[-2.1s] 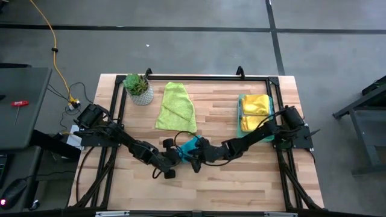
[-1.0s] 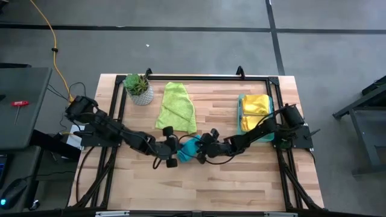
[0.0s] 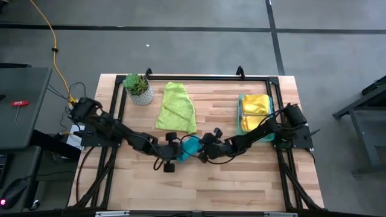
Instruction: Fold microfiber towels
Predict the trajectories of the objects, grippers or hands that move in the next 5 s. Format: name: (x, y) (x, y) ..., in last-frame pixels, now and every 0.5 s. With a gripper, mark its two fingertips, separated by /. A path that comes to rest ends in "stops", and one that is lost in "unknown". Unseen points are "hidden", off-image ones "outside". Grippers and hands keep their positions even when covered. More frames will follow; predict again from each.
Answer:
blue microfiber towel: (190, 148) (189, 148) (188, 148) (188, 148) (188, 148) (201, 145) (224, 132) (238, 126) (245, 127) (249, 128) (248, 130)
robot's left gripper: (183, 154)/(183, 154) (180, 152)/(180, 152) (179, 155)/(179, 155) (179, 154)/(179, 154) (178, 154)/(178, 154) (175, 151)/(175, 151) (175, 138)/(175, 138) stops
robot's right gripper: (198, 141)/(198, 141) (199, 144)/(199, 144) (197, 142)/(199, 140) (195, 147)/(201, 141) (194, 147)/(198, 142) (207, 143)/(207, 142) (235, 127)/(235, 127) (252, 124)/(252, 124) (259, 128)/(259, 128) (264, 134)/(264, 134) (260, 136)/(262, 135)

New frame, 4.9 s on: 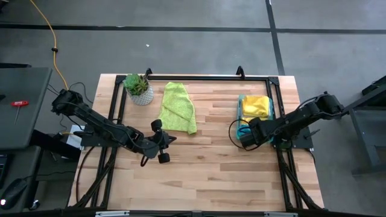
robot's right gripper: (260, 135)/(261, 135) (261, 134)/(268, 131) (252, 133)/(257, 131) (250, 128)/(253, 127) (227, 124)/(230, 121) (245, 123)/(249, 122) (256, 128)/(260, 127) (253, 119)/(257, 118) (250, 123)/(256, 115) (247, 124)/(249, 115) (246, 124)/(248, 115)

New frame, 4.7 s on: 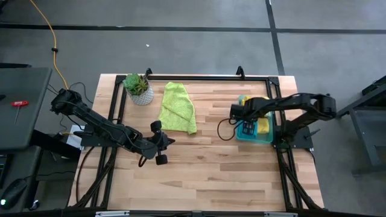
robot's right gripper: (248, 124)/(250, 115) (246, 123)/(247, 117) (246, 117)/(246, 117) (247, 130)/(247, 130) (257, 131)/(257, 131) (260, 134)/(260, 134) (261, 134)/(261, 134) (260, 136)/(265, 135) (254, 129)/(262, 128) (252, 134)/(254, 134) (246, 132)/(246, 132)

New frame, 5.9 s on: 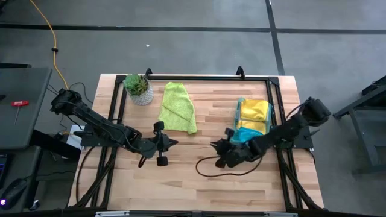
robot's left gripper: (178, 142)/(178, 142) (179, 131)/(179, 131) (165, 104)/(169, 108) (165, 101)/(169, 106) (163, 102)/(168, 106) (164, 102)/(168, 108) (160, 103)/(162, 109) (162, 102)/(163, 106) (165, 101)/(165, 101) (166, 100)/(167, 102) (159, 99)/(161, 104)

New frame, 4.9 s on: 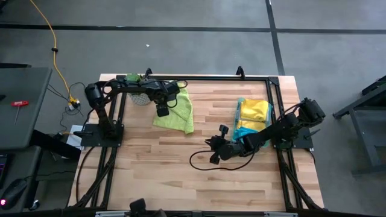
robot's left gripper: (160, 100)/(161, 105) (162, 99)/(163, 103) (161, 99)/(162, 103) (160, 101)/(161, 105) (162, 99)/(163, 104) (161, 98)/(162, 102) (162, 100)/(163, 102) (162, 99)/(162, 104) (162, 101)/(162, 101) (167, 99)/(167, 99) (189, 107)/(189, 107)

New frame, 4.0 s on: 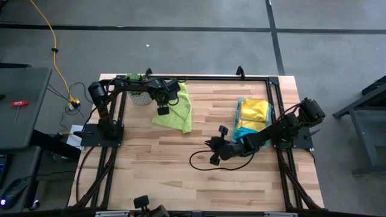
green microfiber towel: (174, 109) (174, 109) (174, 110) (185, 128) (182, 144) (176, 152) (174, 154) (173, 156) (177, 157) (182, 158) (182, 158)
robot's left gripper: (162, 101)/(162, 101) (167, 99)/(167, 99) (189, 107)/(189, 107) (195, 146)/(195, 146) (172, 181)/(172, 181) (160, 184)/(160, 184) (163, 198)/(163, 198) (164, 195)/(163, 198) (158, 187)/(155, 194) (161, 162)/(159, 168) (160, 147)/(160, 150)
robot's right gripper: (205, 143)/(205, 142) (205, 143)/(205, 142) (204, 141)/(205, 140) (210, 142)/(210, 141) (209, 144)/(209, 143) (203, 147)/(203, 146) (200, 150)/(200, 149) (202, 157)/(202, 157) (206, 166)/(206, 165) (208, 171)/(208, 171) (211, 179)/(211, 178)

